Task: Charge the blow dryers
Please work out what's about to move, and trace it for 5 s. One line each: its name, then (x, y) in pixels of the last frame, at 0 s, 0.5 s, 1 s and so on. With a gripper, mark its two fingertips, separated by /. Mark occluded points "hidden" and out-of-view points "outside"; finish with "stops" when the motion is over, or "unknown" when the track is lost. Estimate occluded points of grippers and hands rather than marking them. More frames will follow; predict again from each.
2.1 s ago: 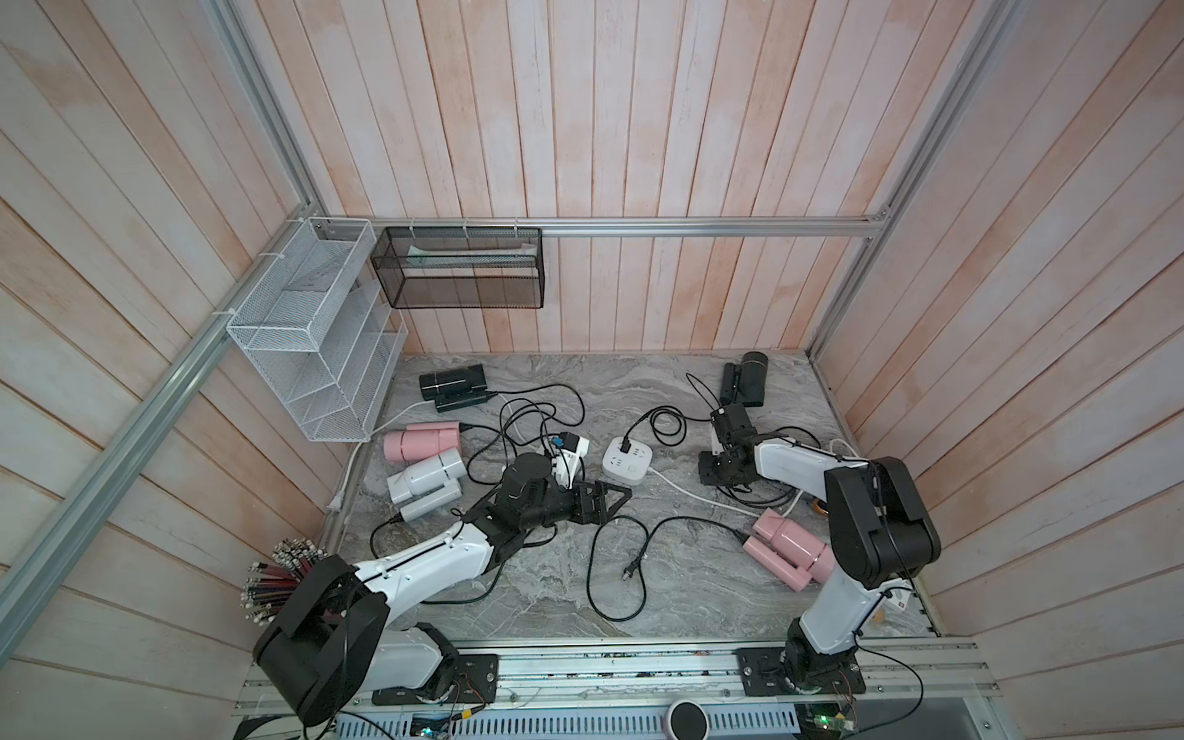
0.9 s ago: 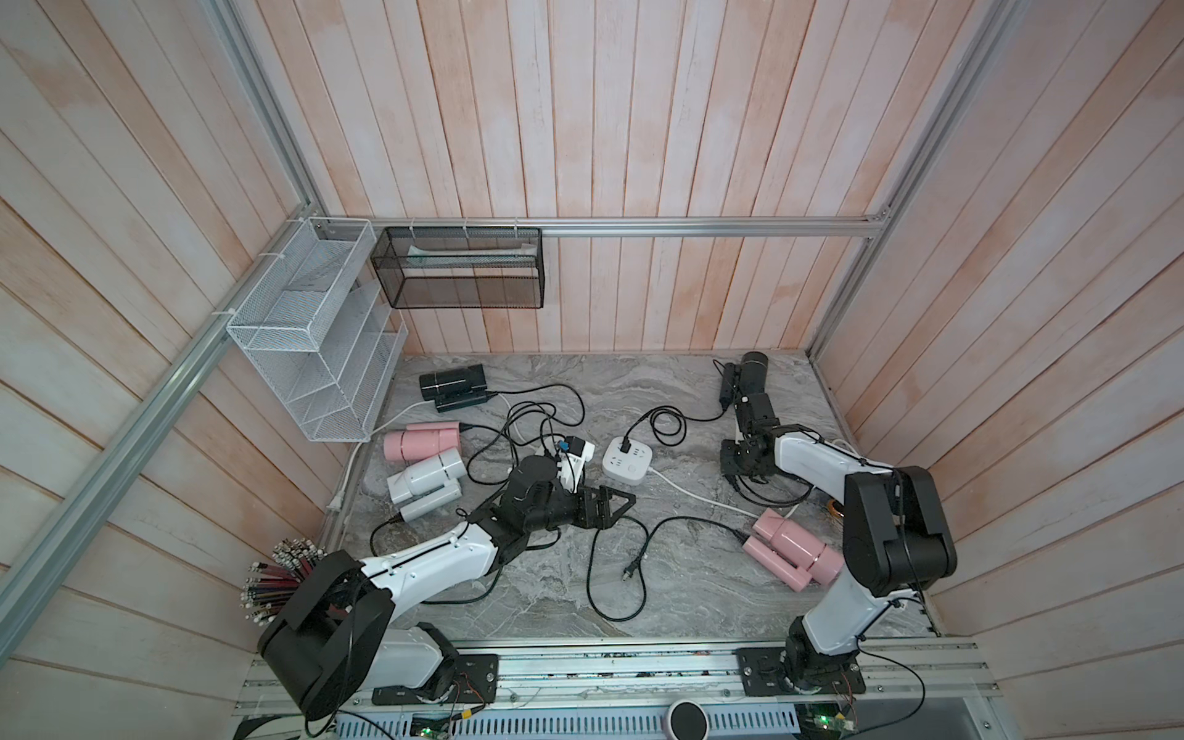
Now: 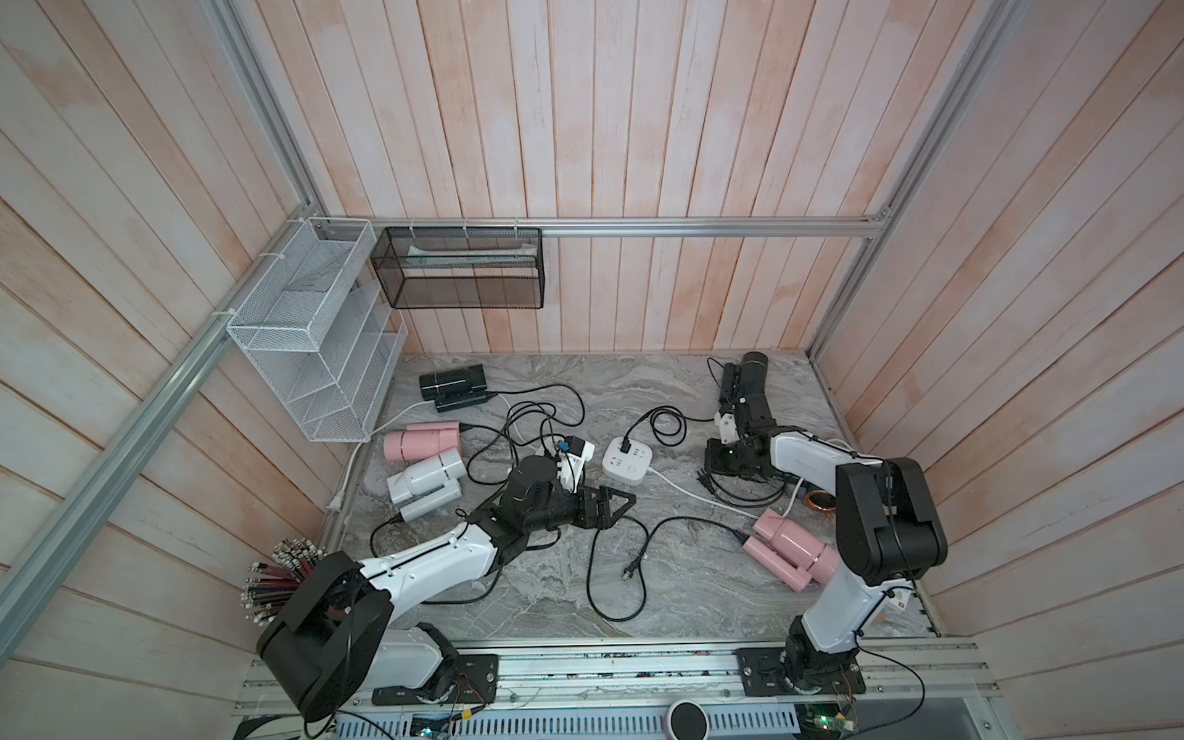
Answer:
black plug of the dark green dryer: (705, 479) (705, 479) (705, 479) (706, 473) (708, 458) (698, 426) (661, 469) (643, 494) stops
robot's left gripper: (605, 494)/(635, 499) (605, 494)/(635, 500) (606, 495)/(636, 500) (606, 494)/(636, 500) (606, 493)/(635, 499) (607, 491)/(636, 498) (599, 488)/(630, 497) (592, 499)/(627, 516) (603, 504)/(638, 528) stops
robot's right gripper: (705, 464)/(706, 465) (712, 462)/(719, 463) (713, 469)/(722, 470) (704, 486)/(716, 488) (701, 479)/(708, 480) (701, 423)/(707, 424) (658, 474)/(663, 473) (642, 502)/(647, 501) (669, 491)/(683, 492) (720, 487)/(734, 493) (724, 486)/(727, 488)

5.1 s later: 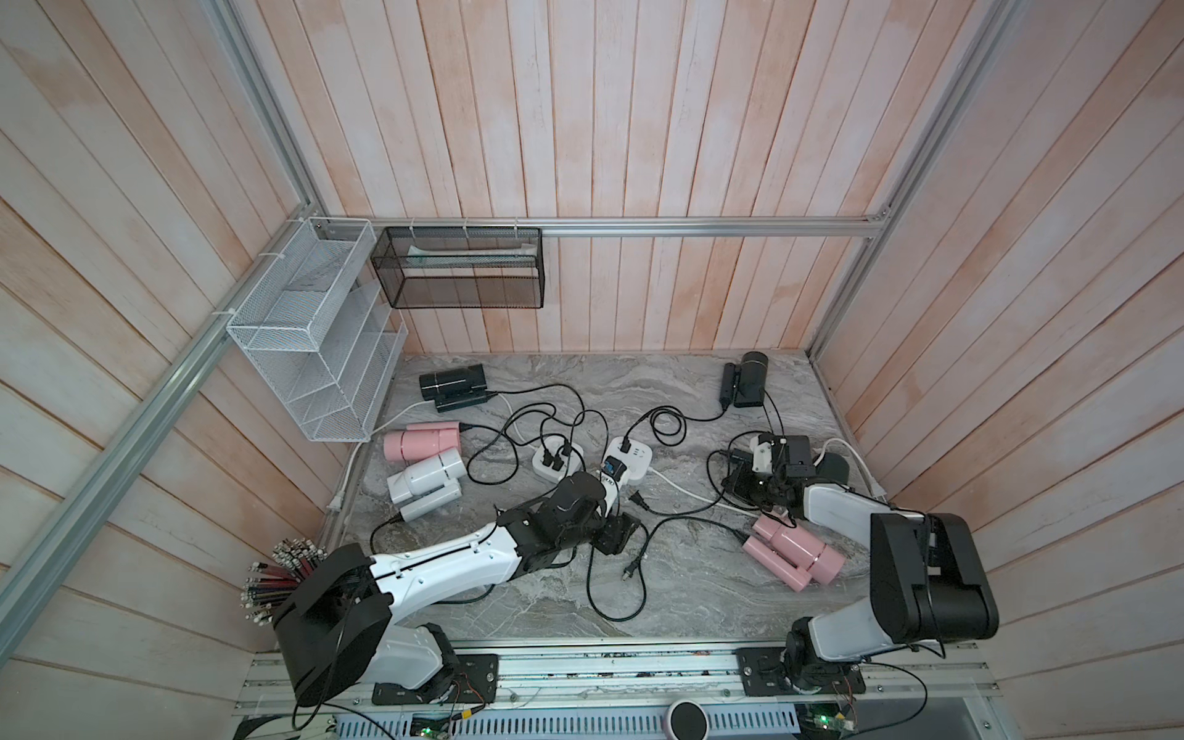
robot's left gripper: (612, 506)/(638, 523) (622, 485)/(647, 500) (641, 475)/(664, 489) (658, 486)/(679, 497) (648, 488)/(665, 494) (651, 485)/(666, 489) (654, 487)/(659, 489) (661, 482)/(664, 483) (657, 483)/(679, 495) (653, 472)/(672, 478) (647, 474)/(662, 478)
robot's right gripper: (723, 482)/(725, 484) (718, 446)/(719, 447) (721, 430)/(722, 432) (722, 430)/(723, 431) (722, 429)/(723, 431) (722, 429)/(723, 430) stops

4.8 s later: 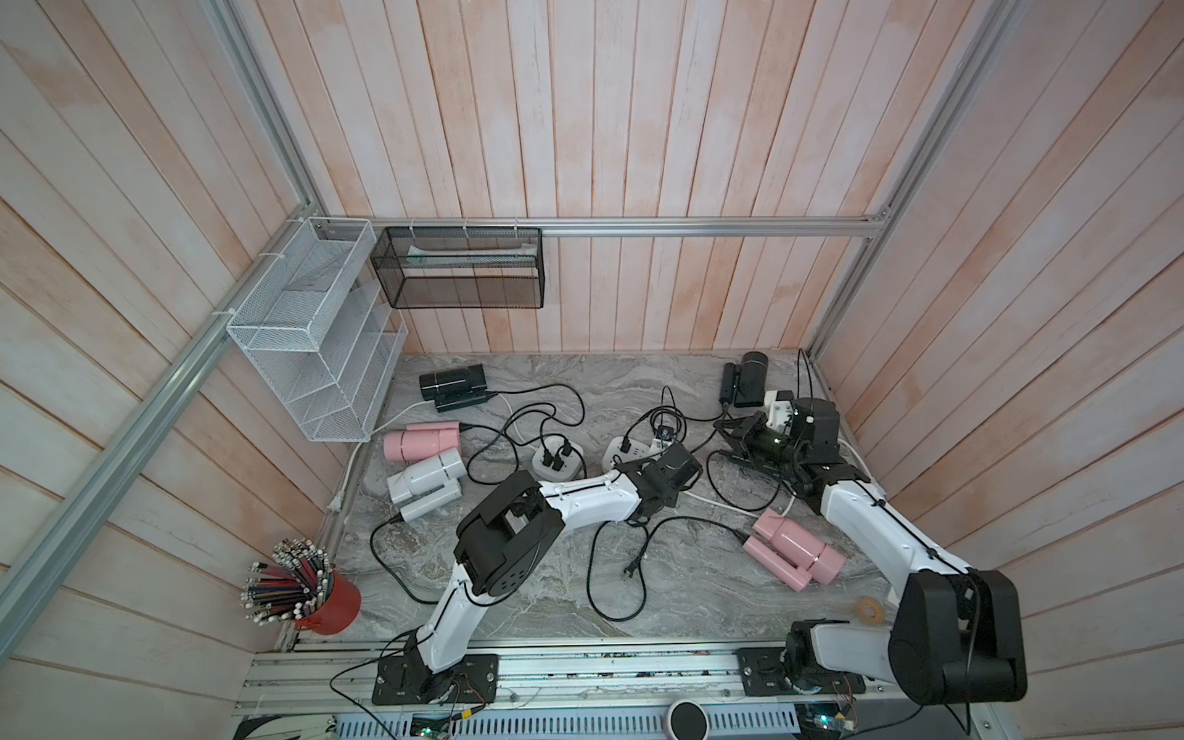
robot's left gripper: (647, 474)/(664, 478) (652, 473)/(661, 475) (656, 492)/(662, 496) (662, 495)/(667, 499) (653, 453)/(659, 456) (637, 442)/(643, 445) (632, 439)/(638, 441) (630, 442)/(636, 444) (631, 440)/(638, 443) (632, 441)/(638, 444) (628, 449)/(634, 452)
robot's right gripper: (715, 424)/(716, 425) (714, 423)/(715, 425) (715, 422)/(716, 424) (708, 422)/(714, 430) (702, 434)/(709, 441) (710, 437)/(725, 445) (705, 438)/(736, 451) stops

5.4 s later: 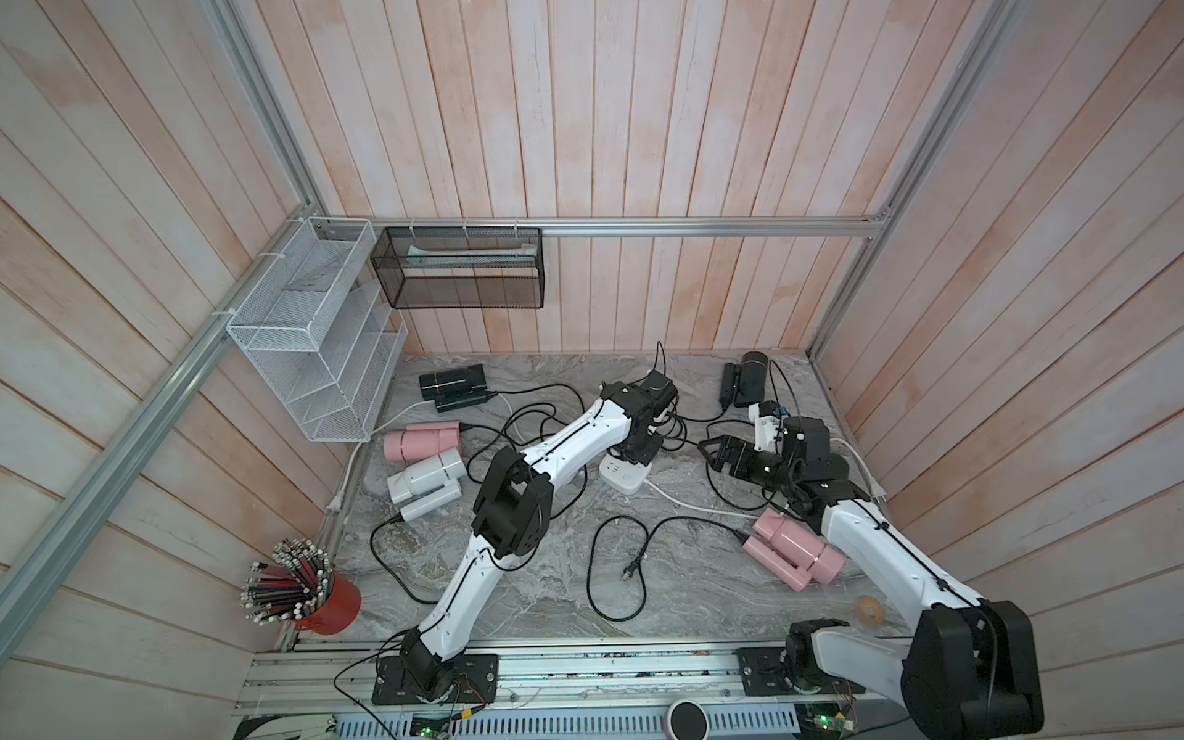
robot's left gripper: (634, 452)/(639, 456) (638, 452)/(644, 456) (638, 453)/(644, 457) (640, 456)/(645, 459) (644, 447)/(650, 449) (639, 443)/(653, 447) (625, 456)/(643, 461) (604, 478)/(625, 483) (604, 493)/(628, 501) (611, 492)/(640, 506) (618, 508)/(643, 522)
robot's right gripper: (700, 445)/(731, 456) (698, 447)/(729, 457) (697, 448)/(728, 458) (696, 448)/(727, 459) (699, 446)/(732, 458) (702, 449)/(735, 460) (701, 455)/(734, 465) (676, 493)/(696, 496) (666, 510)/(685, 515) (676, 505)/(696, 510) (697, 490)/(717, 496)

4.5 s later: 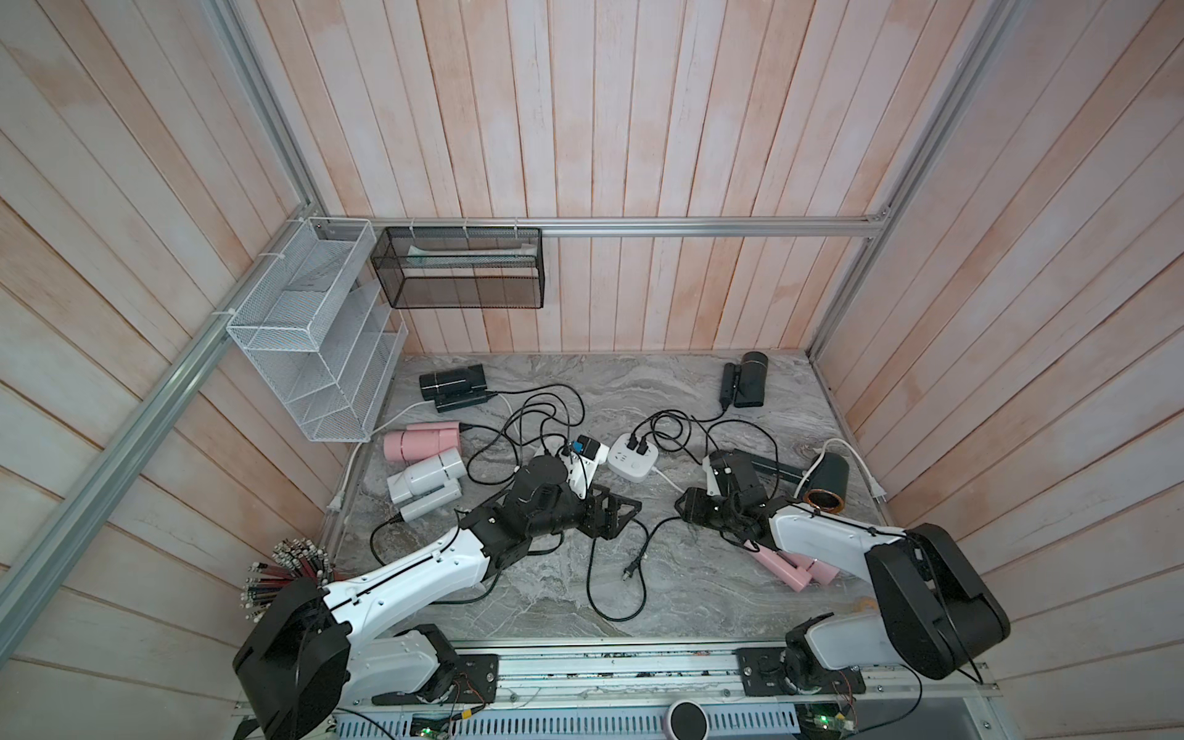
robot's left gripper: (611, 492)/(640, 506) (618, 508)/(643, 522) (622, 540)/(644, 552) (628, 561)/(646, 570) (635, 552)/(650, 559) (638, 553)/(646, 558) (639, 553)/(643, 554) (643, 541)/(646, 542) (647, 537)/(649, 538) (643, 537)/(652, 541) (631, 544)/(645, 549)
robot's right gripper: (676, 505)/(696, 510) (697, 490)/(717, 496) (682, 488)/(702, 490) (672, 514)/(690, 513) (677, 511)/(696, 511) (678, 511)/(697, 511) (676, 514)/(694, 515) (656, 521)/(668, 525) (645, 525)/(652, 529) (644, 524)/(645, 524) (634, 518)/(636, 518)

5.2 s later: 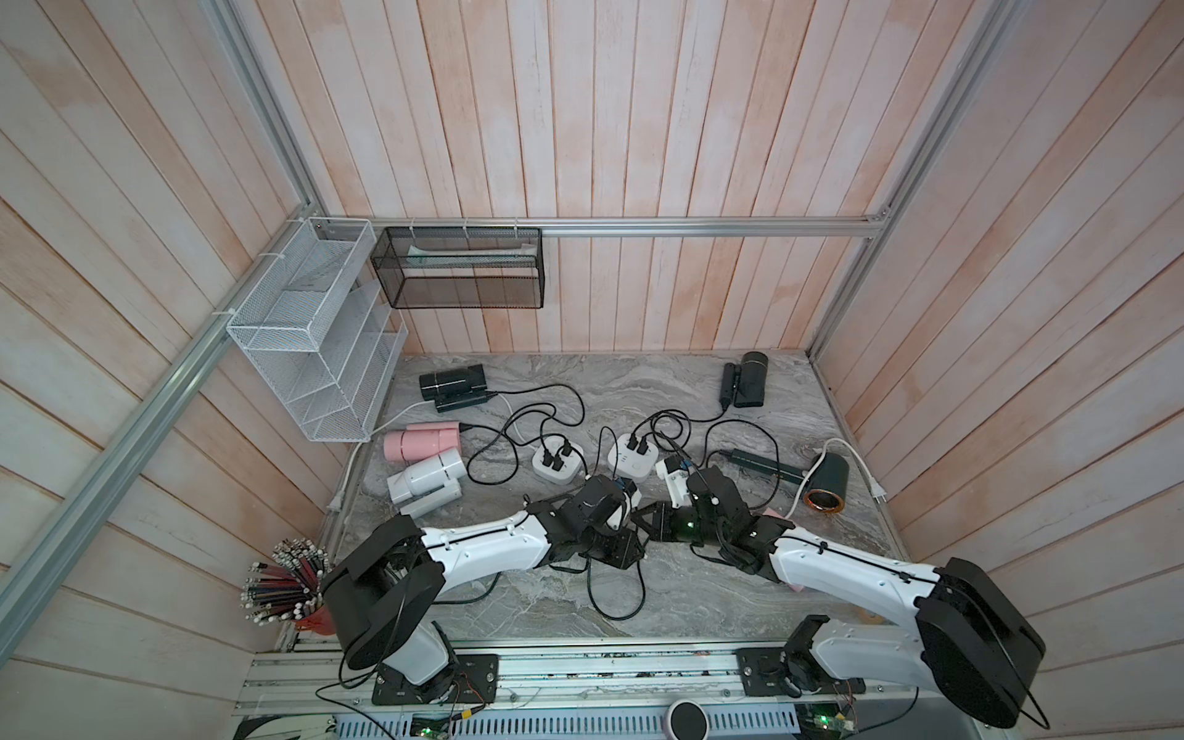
robot's left gripper: (631, 551)/(644, 555) (631, 552)/(645, 557) (638, 548)/(644, 550) (633, 533)/(638, 534) (631, 506)/(635, 504) (635, 509)/(639, 507) (635, 511)/(639, 509) (635, 511)/(640, 507) (614, 510)/(623, 504) (618, 519)/(623, 514) (622, 520)/(626, 517)
robot's right gripper: (632, 517)/(634, 517) (632, 519)/(634, 520) (630, 519)/(632, 519) (637, 512)/(652, 511) (640, 529)/(658, 522) (629, 525)/(646, 517) (627, 522)/(639, 516) (628, 521)/(637, 515) (629, 529)/(638, 521) stops

